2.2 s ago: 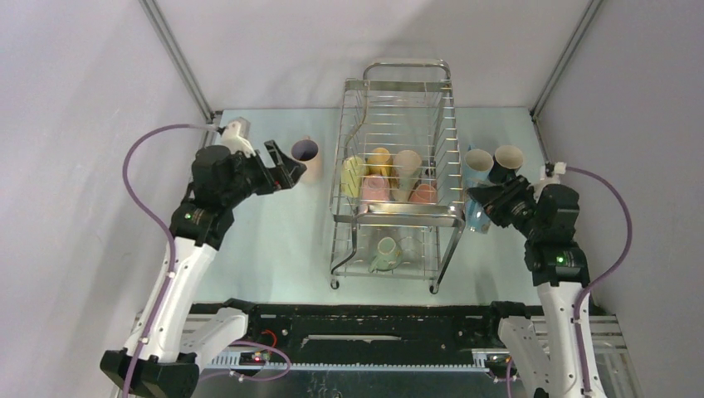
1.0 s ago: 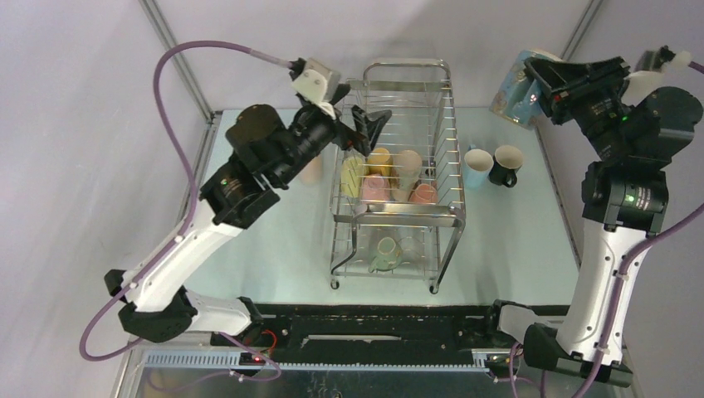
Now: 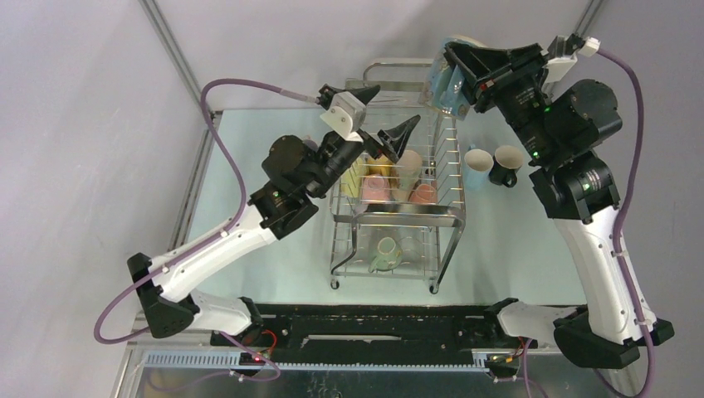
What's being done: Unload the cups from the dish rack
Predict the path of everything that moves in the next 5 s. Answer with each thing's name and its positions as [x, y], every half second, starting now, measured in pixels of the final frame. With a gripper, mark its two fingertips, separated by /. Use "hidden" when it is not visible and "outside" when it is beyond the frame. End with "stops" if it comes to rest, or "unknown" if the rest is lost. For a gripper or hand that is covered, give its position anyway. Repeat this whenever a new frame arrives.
blue patterned mug with orange interior: [451, 78] [439, 85] [433, 84] [430, 85] [425, 83] [413, 72] [395, 61] [346, 50] [278, 61] [264, 105] [266, 143]
robot's left gripper: [382, 86]/[418, 114] [390, 83]/[424, 104] [396, 79]/[422, 94] [406, 83]/[410, 85] [406, 85]/[407, 86] [397, 82]/[397, 82] [372, 65]/[372, 65] [331, 53]/[331, 53] [239, 65]/[239, 65] [249, 117]/[249, 117] [249, 152]/[249, 152]
robot's right gripper: [449, 45]/[448, 49] [432, 51]/[431, 54] [432, 48]/[431, 51] [431, 48]/[429, 51] [432, 46]/[426, 56] [442, 40]/[428, 64] [443, 47]/[431, 68] [440, 70]/[441, 87] [437, 105]/[453, 116] [439, 133]/[463, 143] [448, 144]/[473, 154]

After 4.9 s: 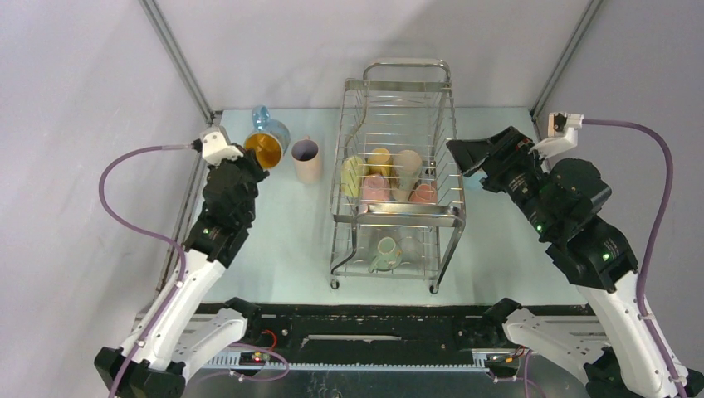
blue patterned mug with orange interior: [266, 141] [266, 159] [269, 167] [269, 159] [271, 161] stops
robot's left gripper: [249, 148]/[249, 148] [250, 168]/[250, 168] [254, 178]/[254, 178] [256, 162]/[256, 162] [258, 164]/[258, 164] [259, 168]/[259, 168] [258, 166]/[261, 164] [253, 166]/[269, 156] [245, 158]/[269, 141] [236, 139]/[262, 121] [261, 157]/[288, 143]
robot's right gripper: [449, 142]/[473, 152] [449, 150]/[475, 161] [470, 162]/[496, 176] [470, 172]/[496, 186] [468, 182]/[494, 198] [464, 187]/[489, 203] [462, 188]/[487, 203] [460, 188]/[485, 203] [458, 190]/[484, 206] [454, 186]/[479, 202] [444, 188]/[465, 203]

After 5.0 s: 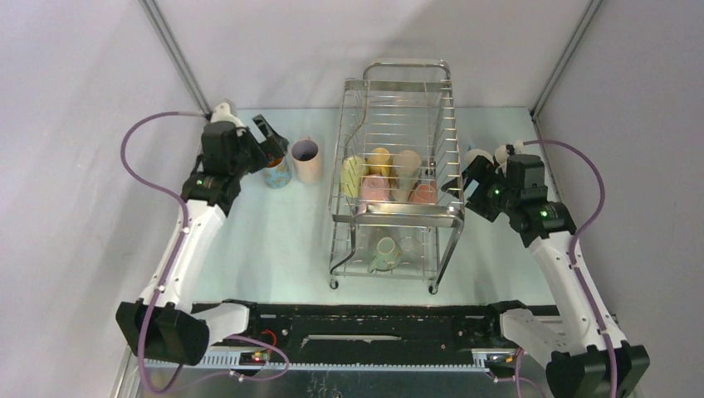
robot's left gripper: [259, 155]/[285, 141] [295, 180]/[322, 173] [299, 190]/[326, 184] [299, 191]/[326, 185] [299, 195]/[326, 189] stops
robot's right gripper: [445, 188]/[466, 203] [433, 182]/[450, 193] [434, 179]/[445, 187] [432, 176]/[439, 184] [435, 182]/[440, 192] [430, 179]/[433, 187] [428, 177]/[429, 185] stops

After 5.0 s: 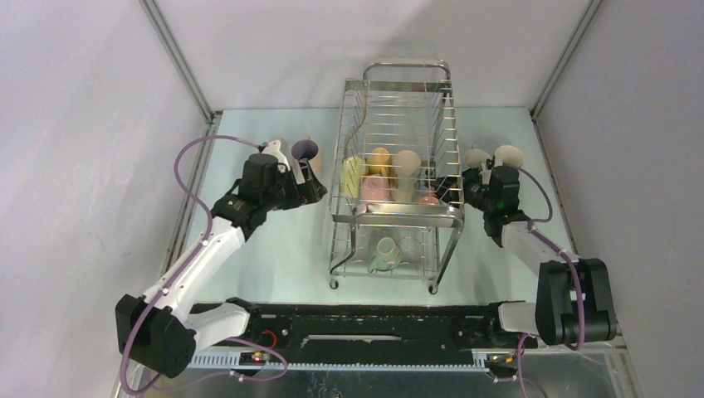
salmon dotted mug: [429, 204] [436, 202] [451, 199] [477, 182] [497, 149] [504, 111] [459, 99] [409, 103] [396, 112] [395, 118] [395, 122]
robot's left gripper: [297, 196]/[325, 190] [296, 195]/[324, 188] [294, 184]/[321, 177] [283, 156]/[311, 148] [284, 125]/[312, 119] [296, 88]/[323, 89] [322, 82]/[345, 93] [340, 85]/[355, 102] [356, 92]/[359, 111] [369, 107]/[366, 128] [379, 124]/[373, 139]
robot's right gripper: [425, 181]/[425, 181] [429, 180]/[429, 180] [449, 173]/[449, 173] [480, 157]/[480, 157] [504, 125]/[504, 125] [516, 81]/[516, 81] [451, 60]/[451, 60] [402, 77]/[402, 77] [391, 88]/[391, 88] [389, 96]/[389, 96] [388, 99]/[388, 99]

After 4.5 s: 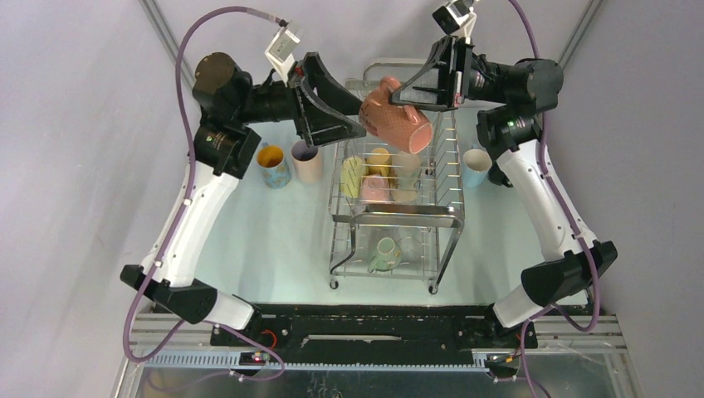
salmon dotted mug: [395, 119] [395, 122] [395, 126] [395, 126] [391, 117] [370, 98] [323, 82] [255, 92] hidden hidden [238, 179]
robot's left gripper: [370, 108]/[366, 129] [380, 126]/[374, 140] [382, 139]/[380, 142] [381, 143]/[381, 143] [379, 130]/[379, 130] [370, 112]/[370, 112] [330, 89]/[330, 89] [262, 105]/[262, 105] [244, 150]/[244, 150] [244, 166]/[244, 166] [248, 173]/[248, 173]
robot's right gripper: [389, 97]/[389, 97] [387, 100]/[387, 100] [392, 106]/[392, 106] [395, 103]/[392, 103] [398, 83]/[383, 88] [409, 78]/[404, 80] [420, 93]/[428, 93] [438, 114]/[454, 116] [434, 140]/[456, 145] [441, 154]/[465, 160] [452, 159]/[476, 168]

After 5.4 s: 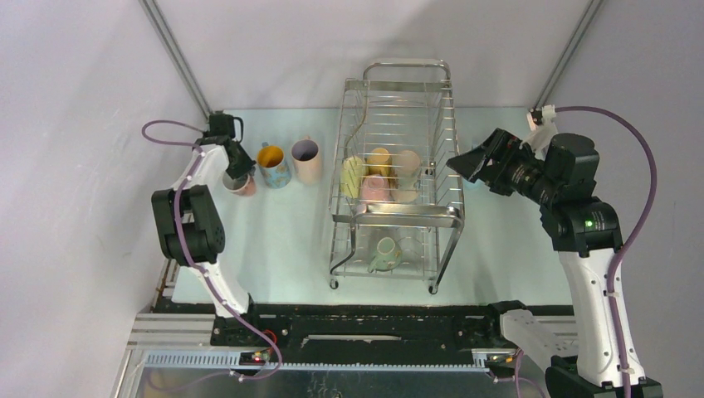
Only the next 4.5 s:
robot's left gripper: [248, 177]/[251, 175] [242, 163]/[249, 158] [239, 158]/[248, 151] [236, 135]/[253, 122] [279, 159]/[299, 150] [305, 182]/[324, 176] [320, 185]/[338, 180] [337, 193]/[355, 188] [351, 200]/[369, 195] [360, 198]/[378, 195]
robot's right gripper: [451, 161]/[474, 170] [450, 161]/[473, 170] [450, 160]/[473, 169] [471, 158]/[491, 174] [462, 176]/[479, 193] [424, 186]/[439, 195] [396, 192]/[410, 194] [382, 201]/[395, 201] [379, 207]/[390, 207] [377, 208]/[386, 208]

